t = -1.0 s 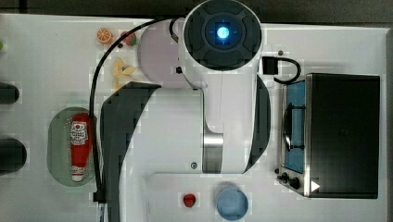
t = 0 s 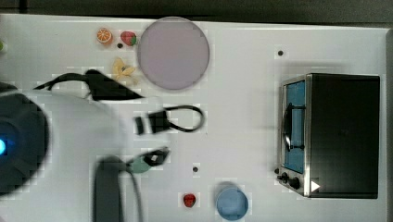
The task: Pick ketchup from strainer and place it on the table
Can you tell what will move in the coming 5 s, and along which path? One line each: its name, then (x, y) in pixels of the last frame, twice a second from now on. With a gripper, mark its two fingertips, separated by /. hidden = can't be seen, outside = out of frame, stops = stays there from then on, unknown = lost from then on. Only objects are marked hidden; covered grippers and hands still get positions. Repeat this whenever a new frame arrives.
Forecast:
red ketchup bottle: hidden hidden (81, 145) (81, 145) (81, 145) (80, 141) (79, 138) (82, 137) (66, 124) (115, 99) hidden
gripper: (154, 146)/(115, 124) (100, 147)/(63, 136) (63, 157)/(26, 155) (84, 152)/(53, 151) (91, 156)/(62, 154) (94, 156)/(67, 155) (88, 147)/(70, 146) (88, 150)/(69, 149) (67, 138)/(43, 134) (118, 110)/(94, 106) (219, 102)/(199, 94)

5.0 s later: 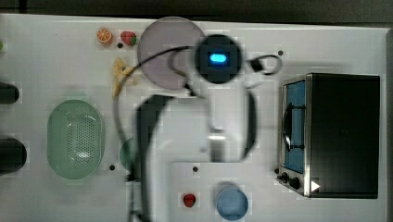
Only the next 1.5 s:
gripper: (225, 104)/(204, 95) (248, 124)/(229, 115) (228, 133)/(210, 126) (221, 141)/(197, 132)

